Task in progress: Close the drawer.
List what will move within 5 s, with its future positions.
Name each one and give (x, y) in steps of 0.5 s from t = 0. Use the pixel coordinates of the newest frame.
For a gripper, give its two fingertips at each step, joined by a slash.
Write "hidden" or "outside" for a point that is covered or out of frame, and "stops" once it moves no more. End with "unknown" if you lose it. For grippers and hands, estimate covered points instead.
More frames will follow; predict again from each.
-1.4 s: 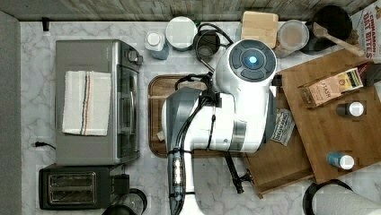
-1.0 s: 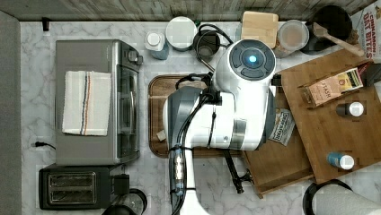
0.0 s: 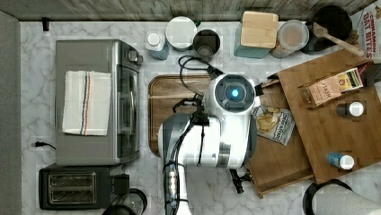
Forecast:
wooden drawer with black handle: (273, 135) (273, 135) (273, 135) (273, 135) (273, 135) (273, 135) (277, 134) (285, 131) (298, 126) (311, 121) (319, 118)
bag of potato chips: (268, 122) (268, 122) (268, 122) (268, 122) (268, 122) (268, 122) (272, 120) (280, 117) (288, 114) hidden hidden
gripper: (215, 111)/(210, 108) (206, 125)/(201, 124) (199, 138)/(194, 138) (204, 154)/(200, 155) (218, 166)/(214, 168) (223, 159)/(218, 161) (225, 150)/(221, 151) (233, 146)/(229, 148) (251, 138)/(247, 140) (276, 131)/(271, 133) (275, 130)/(271, 132)

